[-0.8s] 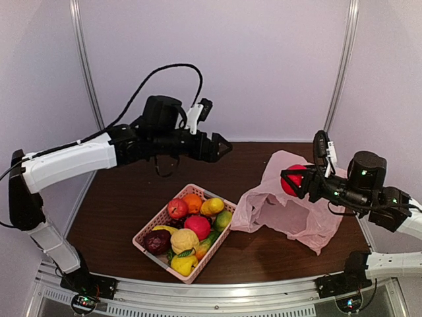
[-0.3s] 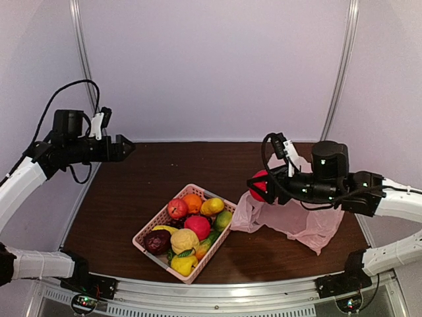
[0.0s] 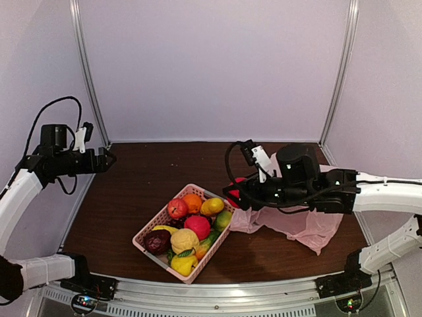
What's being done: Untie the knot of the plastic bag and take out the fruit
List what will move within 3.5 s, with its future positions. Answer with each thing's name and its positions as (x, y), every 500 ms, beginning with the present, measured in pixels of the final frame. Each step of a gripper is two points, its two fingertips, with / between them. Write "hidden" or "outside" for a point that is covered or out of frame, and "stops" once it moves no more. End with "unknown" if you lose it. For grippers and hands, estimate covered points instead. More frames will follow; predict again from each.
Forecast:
red round fruit: (240, 192) (208, 199) (196, 201) stops
robot's left gripper: (97, 161)/(116, 159) (87, 168)/(109, 167) (83, 167)/(106, 166) (84, 168)/(106, 167) (84, 167)/(107, 165) (91, 163)/(112, 158) (79, 166)/(100, 160) (76, 177)/(98, 172)
robot's right gripper: (225, 190)/(240, 183) (197, 196)/(214, 188) (182, 199)/(199, 190) (181, 199)/(203, 189) (179, 196)/(204, 184) (248, 156)/(273, 155) (311, 150)/(334, 155) (328, 161)/(351, 166)

